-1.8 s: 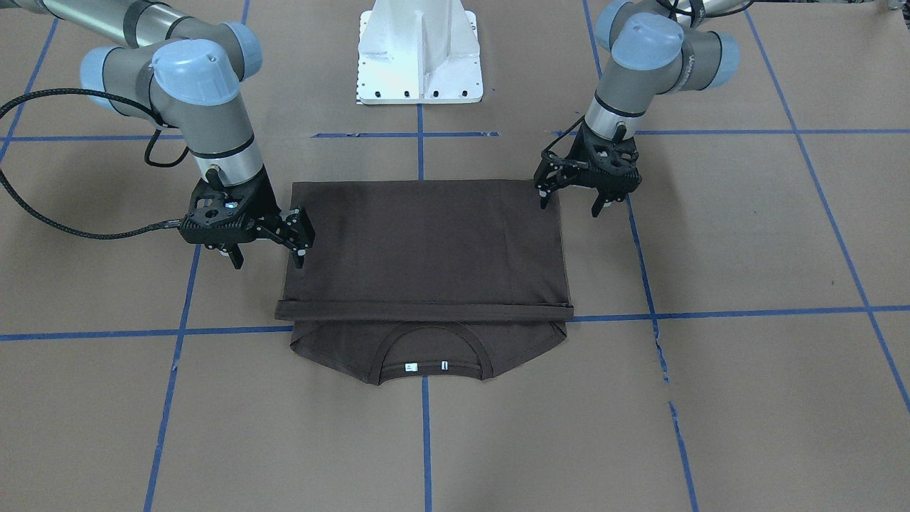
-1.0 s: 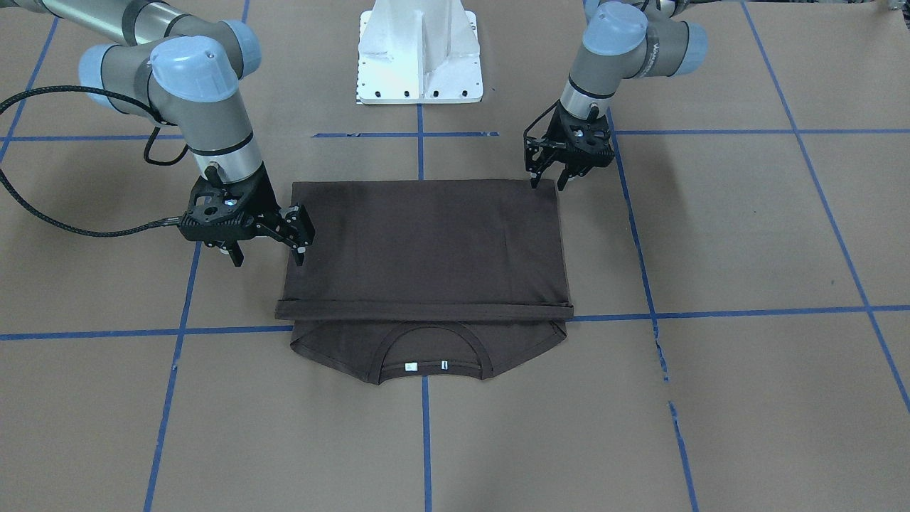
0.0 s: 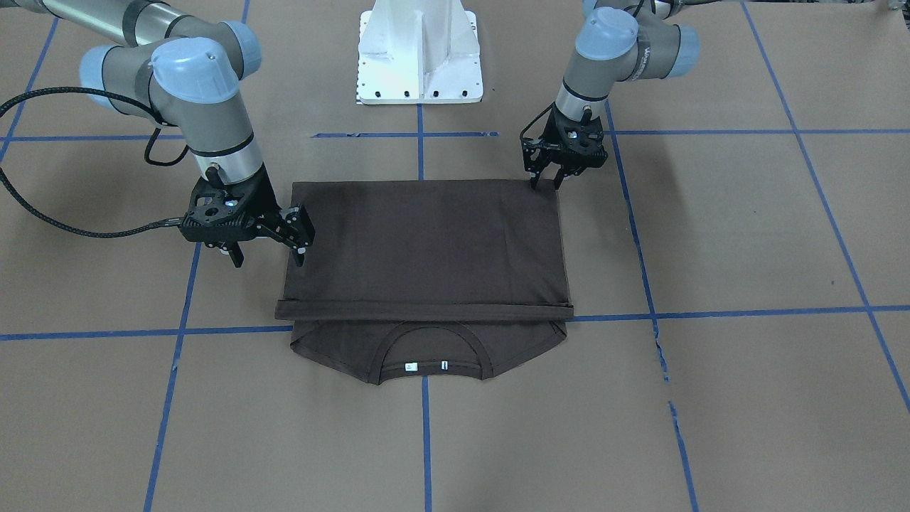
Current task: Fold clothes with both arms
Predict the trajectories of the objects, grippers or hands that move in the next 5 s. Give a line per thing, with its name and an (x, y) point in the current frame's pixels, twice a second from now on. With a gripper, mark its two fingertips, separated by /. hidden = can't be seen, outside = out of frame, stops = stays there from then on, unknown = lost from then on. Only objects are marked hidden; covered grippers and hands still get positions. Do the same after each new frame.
dark brown T-shirt: (427, 273) (430, 275) (432, 278) (457, 292) (482, 314) (488, 334) (493, 354) stops
robot's left gripper: (554, 188)/(533, 186) (547, 183)/(531, 181) (544, 186)/(543, 186) (606, 244)/(605, 244) (636, 365)/(635, 365) (661, 425)/(649, 424) (672, 369)/(623, 359) (676, 354)/(619, 341) stops
robot's right gripper: (299, 263)/(244, 264) (299, 263)/(244, 264) (300, 263)/(245, 264) (301, 262)/(246, 263) (302, 260)/(246, 261) (306, 254)/(250, 255) (360, 263)/(307, 261) (390, 275)/(343, 270) (387, 270)/(353, 267) (384, 266)/(360, 263) (385, 265)/(362, 262)

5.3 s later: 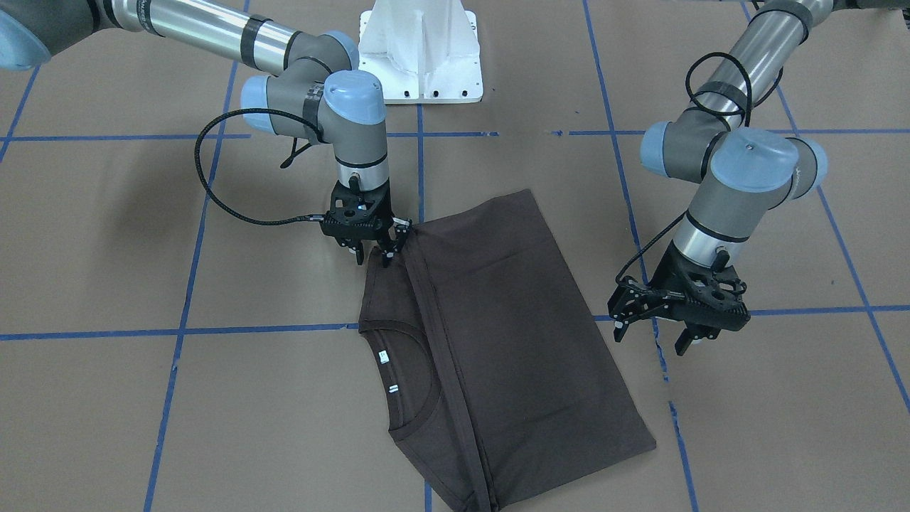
dark brown T-shirt: (493, 354) (493, 354) (493, 354) (489, 350) (482, 343) (473, 334) (450, 308) (428, 281) (414, 265) stops
robot's right gripper: (386, 264)/(362, 262) (382, 264)/(365, 262) (381, 265)/(367, 263) (379, 265)/(368, 263) (373, 264)/(373, 263) (358, 229)/(358, 229) (341, 170)/(341, 170) (328, 152)/(321, 152) (356, 138)/(320, 142) (375, 138)/(338, 145) (367, 144)/(353, 147)

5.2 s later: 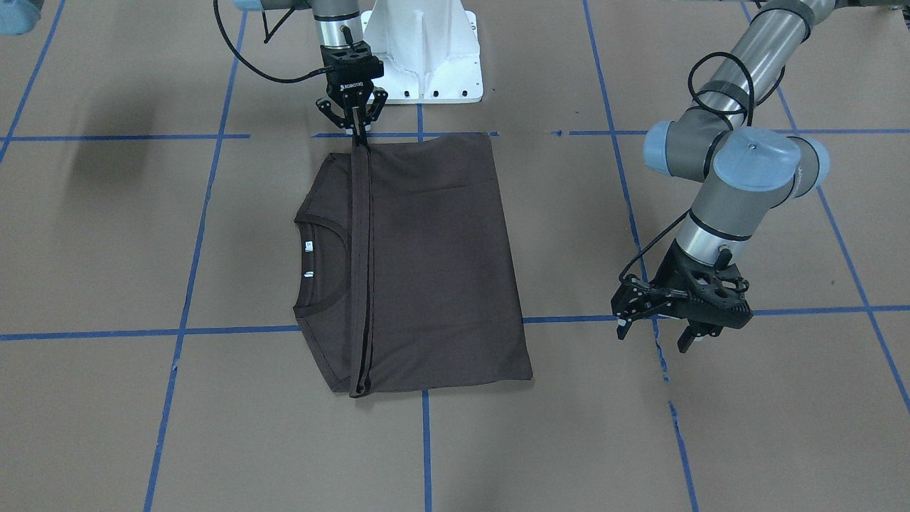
robot's left gripper: (676, 350)/(620, 337) (679, 349)/(623, 336) (680, 348)/(624, 336) (680, 348)/(624, 336) (671, 343)/(616, 331) (588, 261)/(541, 250) (521, 172)/(486, 169) (489, 145)/(471, 147) (478, 135)/(460, 137) stops
robot's right gripper: (367, 143)/(355, 146) (359, 145)/(359, 145) (336, 151)/(335, 151) (327, 145)/(326, 146) (354, 128)/(324, 134) (365, 124)/(321, 133) (355, 138)/(322, 141) (352, 142)/(315, 144) stops

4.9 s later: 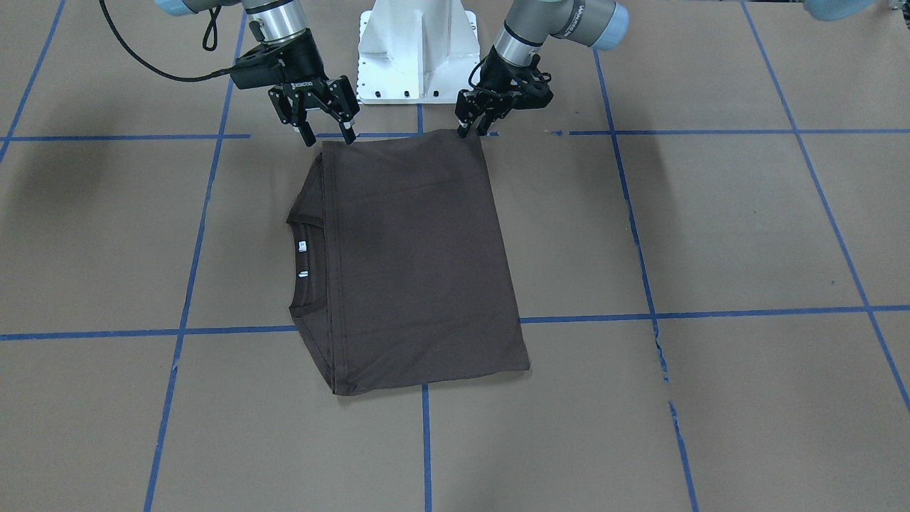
robot's right gripper: (351, 143)/(314, 145) (350, 143)/(313, 146) (350, 143)/(313, 146) (350, 144)/(313, 146) (349, 144)/(312, 146) (349, 144)/(313, 146) (349, 144)/(313, 146) (348, 146)/(311, 148) (333, 157)/(306, 154) (330, 168)/(303, 163) (338, 165)/(311, 158)

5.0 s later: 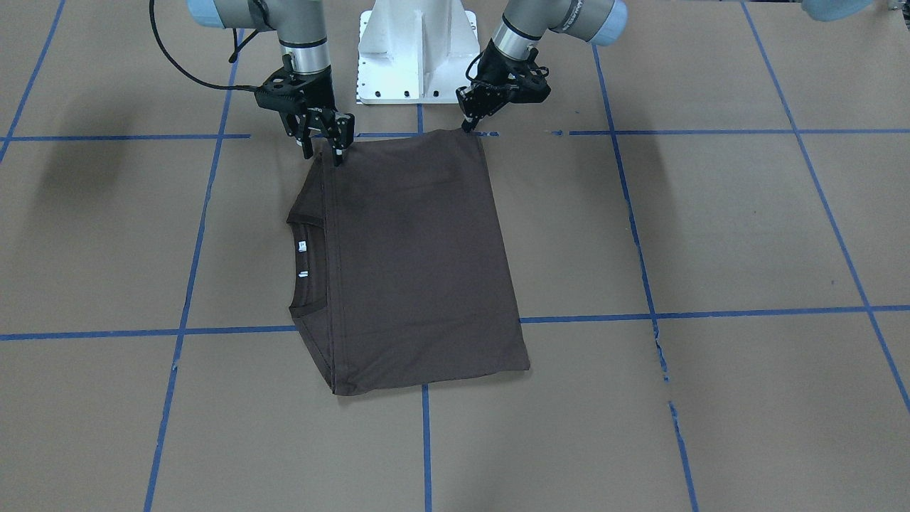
dark brown T-shirt: (408, 263) (408, 263) (408, 263) (408, 263) (409, 259) (414, 239) (418, 208) (420, 166) (423, 187) (427, 208) (429, 225)
robot's left gripper: (466, 132)/(466, 132) (467, 132)/(466, 132) (467, 132)/(466, 132) (467, 132)/(466, 132) (468, 132)/(467, 132) (469, 126)/(468, 126) (482, 64)/(481, 64) (490, 36)/(488, 36) (497, 92)/(496, 92) (507, 148)/(506, 148) (509, 182)/(508, 182)
robot's right gripper: (338, 164)/(310, 158) (335, 162)/(308, 154) (337, 158)/(310, 151) (337, 157)/(313, 151) (328, 156)/(327, 155) (330, 152)/(329, 152) (338, 95)/(337, 95) (341, 70)/(340, 70) (348, 120)/(347, 120) (362, 181)/(361, 180) (362, 226)/(361, 225)

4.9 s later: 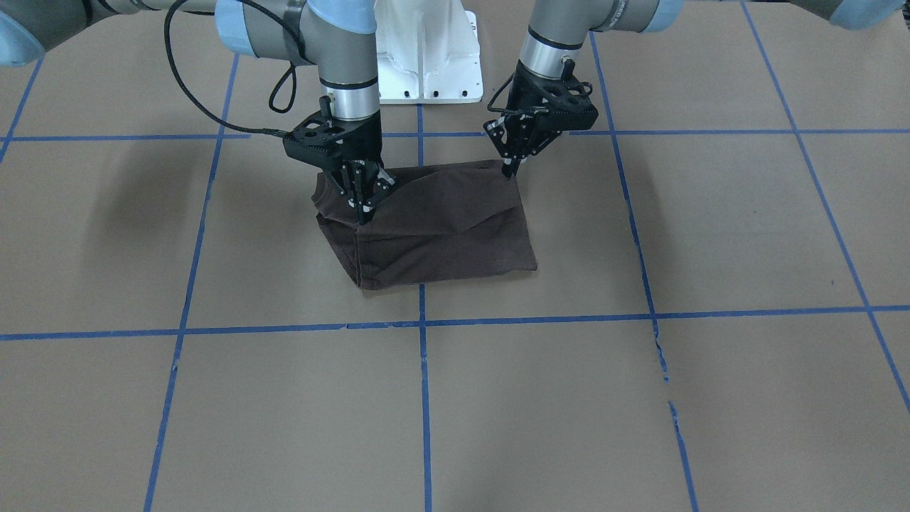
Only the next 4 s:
robot's left gripper: (508, 176)/(507, 176) (512, 207)/(511, 207) (518, 227)/(517, 227) (523, 252)/(522, 252) (528, 261)/(526, 262) (572, 266)/(528, 265) (586, 267)/(536, 263) stops
robot's right gripper: (365, 220)/(364, 219) (357, 241)/(356, 241) (363, 254)/(362, 254) (359, 260)/(358, 260) (355, 264)/(353, 263) (388, 257)/(353, 250) (413, 235)/(365, 231) (405, 247)/(357, 245) (359, 301)/(308, 296)

